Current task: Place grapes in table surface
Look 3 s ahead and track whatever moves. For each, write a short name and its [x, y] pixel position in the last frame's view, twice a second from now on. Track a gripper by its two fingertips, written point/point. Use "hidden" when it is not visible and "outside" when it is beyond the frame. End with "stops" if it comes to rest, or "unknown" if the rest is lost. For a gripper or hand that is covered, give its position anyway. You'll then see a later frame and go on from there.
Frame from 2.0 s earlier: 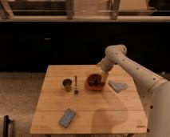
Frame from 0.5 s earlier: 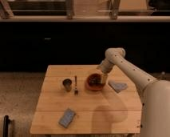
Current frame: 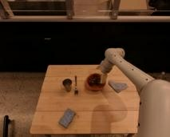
robot's right gripper: [101, 82]/[97, 68] [100, 82]/[95, 69] [98, 83]/[93, 70] [97, 83]/[92, 73] [98, 85]/[92, 73] [98, 86]/[93, 75] [97, 83]/[95, 79]

